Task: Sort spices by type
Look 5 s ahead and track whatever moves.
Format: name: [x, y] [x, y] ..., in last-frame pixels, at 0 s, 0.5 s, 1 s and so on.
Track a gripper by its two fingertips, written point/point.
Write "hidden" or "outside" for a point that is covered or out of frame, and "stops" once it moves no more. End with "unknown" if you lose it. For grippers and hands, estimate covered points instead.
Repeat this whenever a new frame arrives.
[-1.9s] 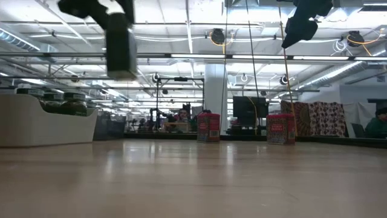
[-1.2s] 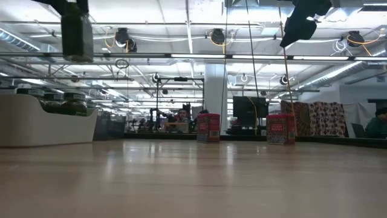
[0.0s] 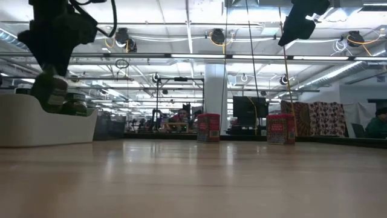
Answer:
glass jar of green herbs: [48, 96] [48, 108] [51, 110] [54, 111] [56, 112] [56, 113] [56, 114] [55, 115] [56, 115] [57, 115] [62, 115]
robot's left gripper: [51, 77]/[62, 75] [49, 92]/[60, 92] [57, 93]/[68, 92] [57, 93]/[68, 93] [56, 93]/[68, 93] [48, 92]/[60, 93] [51, 92]/[62, 93] [51, 92]/[58, 93] [56, 87]/[60, 87] [56, 87]/[59, 87] [66, 86]/[69, 85]

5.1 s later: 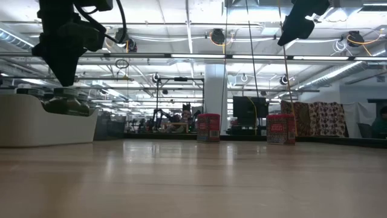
robot's left gripper: [66, 86]/[70, 85] [69, 84]/[73, 83] [69, 82]/[83, 79] [62, 89]/[79, 88] [59, 96]/[75, 98] [53, 95]/[65, 98] [53, 95]/[64, 98] [56, 94]/[66, 98] [52, 94]/[65, 98] [55, 94]/[69, 99] [62, 95]/[78, 100]

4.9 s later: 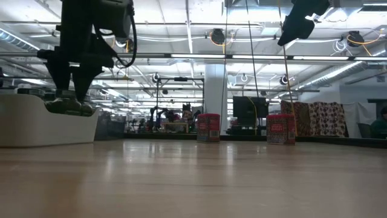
robot's left gripper: [64, 96]/[80, 100] [58, 94]/[75, 100] [56, 98]/[74, 103] [62, 87]/[80, 92] [117, 65]/[133, 59] [140, 62]/[149, 53] [149, 58]/[153, 44] [152, 35]/[159, 20] [157, 32]/[165, 16] [153, 35]/[160, 20] [146, 42]/[152, 27]
robot's right gripper: [286, 28]/[280, 44] [286, 28]/[280, 44] [286, 28]/[280, 44] [286, 28]/[280, 44] [281, 24]/[276, 41] [248, 9]/[253, 27] [236, 31]/[247, 46] [229, 78]/[240, 83] [222, 101]/[233, 105] [224, 110]/[235, 114] [222, 131]/[231, 132]

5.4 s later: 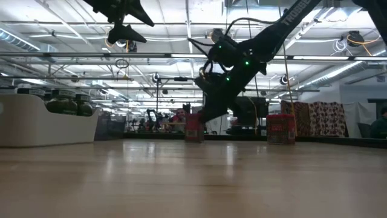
red spice tin: [194, 128] [194, 128] [193, 128] [192, 128] [189, 128] [184, 128] stops
robot's left gripper: [146, 41]/[153, 26] [146, 41]/[154, 25] [145, 42]/[153, 27] [142, 46]/[150, 30] [142, 46]/[151, 31] [143, 45]/[152, 30] [170, 68]/[179, 56] [181, 90]/[191, 84] [182, 92]/[192, 87] [182, 94]/[192, 89] [181, 105]/[191, 101]
robot's right gripper: [199, 122]/[200, 122] [215, 124]/[215, 124] [198, 114]/[198, 114] [217, 124]/[217, 124] [194, 125]/[194, 125] [196, 102]/[196, 102] [236, 57]/[236, 57] [259, 56]/[259, 56] stops

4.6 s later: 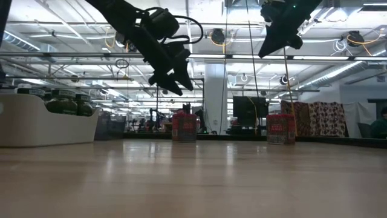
red spice tin: [184, 128] [184, 128] [184, 128] [184, 128] [184, 128] [187, 124] [151, 73] [123, 86] [99, 99] [96, 103] [100, 104]
robot's left gripper: [182, 94]/[192, 89] [180, 105]/[190, 102] [179, 108]/[189, 108] [176, 129]/[187, 131] [180, 129]/[192, 130] [184, 126]/[193, 125] [152, 76]/[162, 74] [108, 84]/[119, 85] [94, 102]/[106, 102] [90, 106]/[102, 106] [93, 105]/[105, 105]
robot's right gripper: [259, 56]/[259, 56] [260, 56]/[260, 56] [260, 56]/[260, 56] [262, 58]/[262, 58] [265, 60]/[265, 60] [265, 61]/[265, 61] [253, 50]/[253, 50] [246, 41]/[246, 41] [245, 37]/[245, 37] [245, 36]/[245, 36] [245, 33]/[245, 33]

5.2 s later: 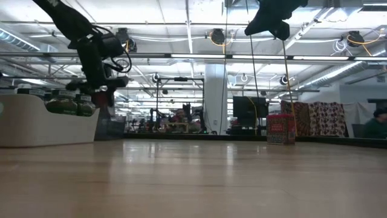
red spice tin: [103, 105] [108, 115] [110, 122] [111, 125] stops
red spice tin: [281, 129] [281, 129] [281, 129] [281, 129] [281, 129] [281, 129] [281, 129] [281, 129] [281, 129] [275, 129] [252, 128]
robot's left gripper: [100, 107]/[112, 105] [103, 115]/[115, 114] [106, 121]/[117, 120] [104, 121]/[121, 120] [105, 117]/[122, 117] [110, 92]/[126, 91] [158, 62]/[168, 52] [185, 56]/[193, 43] [188, 50]/[196, 35] stops
robot's right gripper: [245, 32]/[245, 32] [245, 32]/[245, 32] [245, 33]/[245, 33] [245, 33]/[245, 33] [245, 34]/[245, 34] [243, 34]/[243, 34] [249, 44]/[249, 44] [276, 80]/[279, 81] [299, 115]/[300, 115] [286, 133]/[286, 133] [255, 132]/[255, 132]

